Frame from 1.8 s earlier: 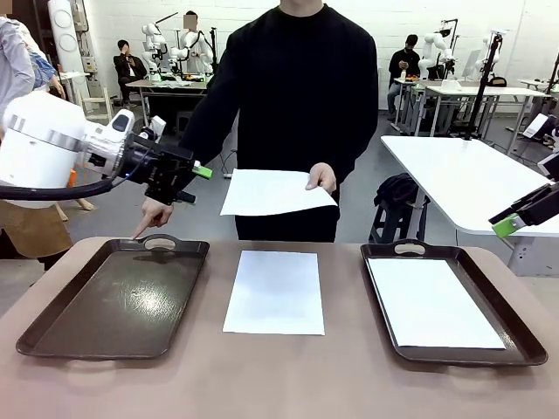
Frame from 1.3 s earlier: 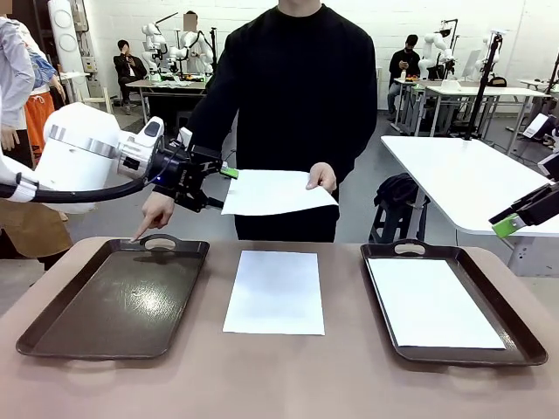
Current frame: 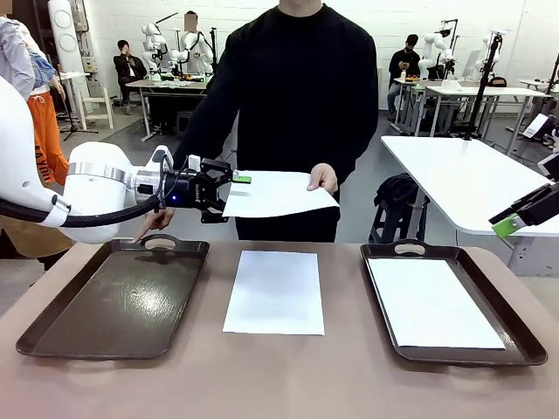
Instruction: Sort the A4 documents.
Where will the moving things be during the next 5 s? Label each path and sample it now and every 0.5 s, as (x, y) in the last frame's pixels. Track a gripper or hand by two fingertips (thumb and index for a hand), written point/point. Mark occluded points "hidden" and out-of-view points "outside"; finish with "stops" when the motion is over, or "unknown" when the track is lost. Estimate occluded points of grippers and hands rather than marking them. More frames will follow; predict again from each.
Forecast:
white A4 sheet: (279, 193) (279, 195) (279, 196) (271, 207) (260, 221) (244, 235) (221, 252) (197, 268) (177, 278) (158, 284) (142, 289)
hand on the right: (308, 189)/(321, 193) (309, 190)/(321, 194) (310, 190)/(322, 195) (318, 205)/(327, 210) (327, 223)/(333, 229) (333, 234)/(336, 240) stops
robot's left gripper: (253, 183)/(251, 210) (254, 193)/(253, 207) (254, 200)/(254, 201) (252, 205)/(252, 205) (252, 205)/(252, 205) (252, 205)/(252, 205) (249, 209)/(249, 209) (203, 237)/(203, 237) (170, 254)/(170, 254) (142, 264)/(142, 264) (126, 268)/(126, 268)

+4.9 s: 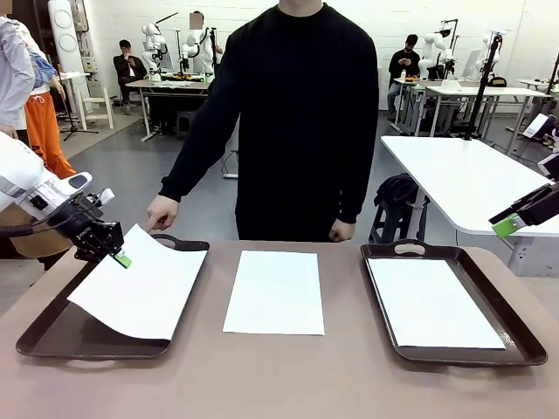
white A4 sheet: (143, 288) (140, 291) (137, 292) stops
hand on the left: (163, 228)/(138, 239) (164, 228)/(139, 238) (178, 229)/(157, 237) (234, 230)/(228, 235) (236, 236)/(228, 240) stops
robot's left gripper: (127, 267)/(127, 267) (123, 274)/(123, 274) (116, 283)/(115, 283) (118, 273)/(100, 279) (119, 269)/(89, 277) (122, 268)/(89, 277) (122, 268)/(89, 277) (122, 268)/(89, 277) (154, 214)/(124, 215) (168, 195)/(144, 190) (172, 184)/(156, 177)

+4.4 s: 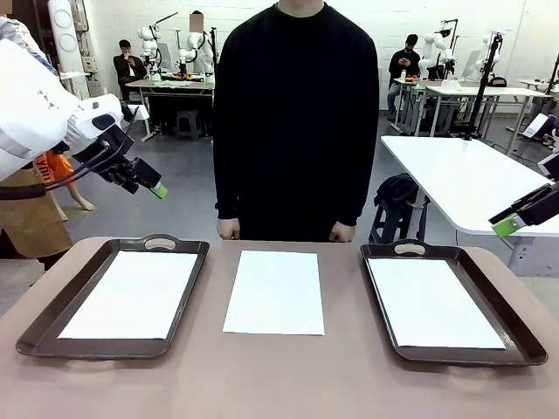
white A4 sheet: (276, 292) (276, 292) (276, 292) (276, 292) (276, 292) (276, 292) (276, 292) (277, 292) (280, 291) (273, 261) (263, 220)
hand on the left: (237, 237)/(229, 241) (236, 237)/(229, 241) (236, 237)/(228, 241) (240, 234)/(235, 239) (247, 235)/(242, 243) (247, 252)/(235, 262) (250, 252)/(239, 262) (251, 251)/(241, 260) (255, 250)/(246, 252) (243, 227)/(234, 231) (234, 205)/(224, 212)
hand on the right: (331, 237)/(335, 242) (331, 238)/(335, 242) (330, 238)/(335, 242) (326, 236)/(331, 240) (316, 234)/(323, 242) (307, 241)/(320, 259) (304, 240)/(315, 258) (303, 239)/(314, 258) (304, 239)/(314, 257) (305, 226)/(316, 239) (298, 210)/(310, 213)
robot's left gripper: (165, 195)/(139, 190) (173, 184)/(155, 178) (165, 198)/(155, 192) (164, 205)/(155, 201) stops

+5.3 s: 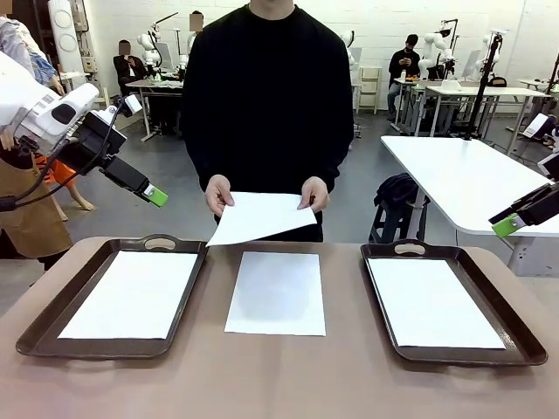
white A4 sheet: (264, 215) (272, 215) (280, 215) (273, 213) (265, 212) (268, 210) (270, 208) (270, 207) (271, 207) (277, 208) (282, 208)
hand on the left: (232, 205)/(223, 215) (237, 203)/(228, 210) (242, 202)/(234, 206) (232, 203)/(224, 207) (222, 203)/(215, 208) (228, 200)/(221, 204) (234, 196)/(227, 200) (236, 194)/(228, 198) (237, 195)/(229, 199) (241, 196)/(233, 200) (244, 197)/(237, 201)
hand on the right: (299, 208)/(311, 211) (304, 207)/(316, 210) (310, 206)/(321, 209) (348, 218)/(367, 224) (386, 230)/(413, 239) (390, 231)/(418, 241) (394, 232)/(423, 242) (394, 233)/(422, 244) stops
robot's right gripper: (493, 226)/(495, 232) (493, 226)/(495, 232) (493, 226)/(495, 232) (493, 226)/(495, 232) (493, 226)/(495, 232) (493, 226)/(495, 232) (484, 234)/(485, 236) (436, 239)/(434, 221) (378, 243)/(368, 217) (340, 227)/(331, 195) (324, 222)/(318, 188)

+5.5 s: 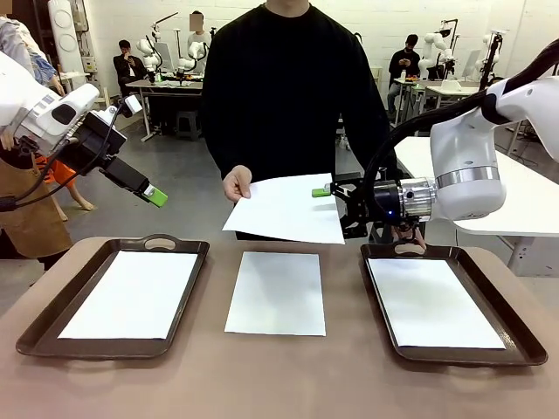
white A4 sheet: (287, 208) (286, 208) (285, 207) (285, 207) (287, 217) (302, 230) (299, 230) (301, 231) (359, 236) (378, 269) (401, 285)
hand on the left: (248, 197)/(240, 202) (247, 197)/(239, 202) (247, 197)/(239, 201) (246, 195)/(238, 200) (241, 199)/(241, 205) (240, 227)/(235, 232) (227, 235)/(218, 238) (240, 237)/(233, 241) (234, 237)/(226, 241) stops
robot's right gripper: (316, 227)/(311, 194) (310, 218)/(306, 196) (307, 214)/(305, 203) (306, 209)/(306, 207) (306, 207)/(306, 207) (307, 207)/(307, 207) (307, 207)/(307, 207) (308, 207)/(308, 207) (366, 214)/(366, 214) (385, 253)/(385, 253) (409, 260)/(409, 260)

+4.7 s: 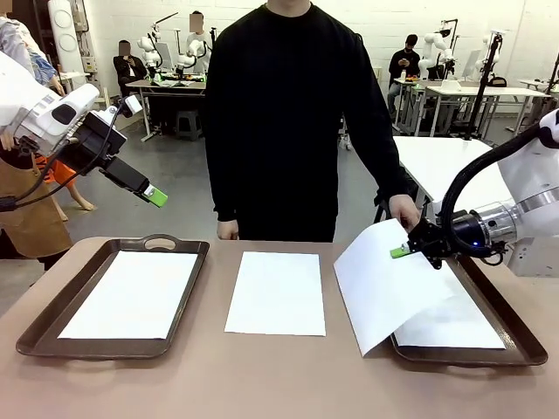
white A4 sheet: (386, 283) (411, 286) (425, 292) (437, 298) (435, 299) (432, 300) stops
hand on the right: (397, 231)/(425, 245) (397, 231)/(426, 244) (397, 234)/(426, 243) (398, 234)/(427, 243) (386, 220)/(404, 227) (375, 206)/(382, 210) (360, 216)/(365, 222) (345, 227)/(349, 233) (336, 233)/(339, 239) stops
robot's right gripper: (392, 257)/(392, 257) (418, 265)/(418, 265) (432, 277)/(432, 277) (448, 282)/(448, 282) (447, 285)/(443, 281) (471, 288)/(453, 279) (486, 282)/(458, 270) (486, 281)/(459, 269) (486, 281)/(458, 269) (486, 281)/(458, 269) (484, 238)/(462, 239)

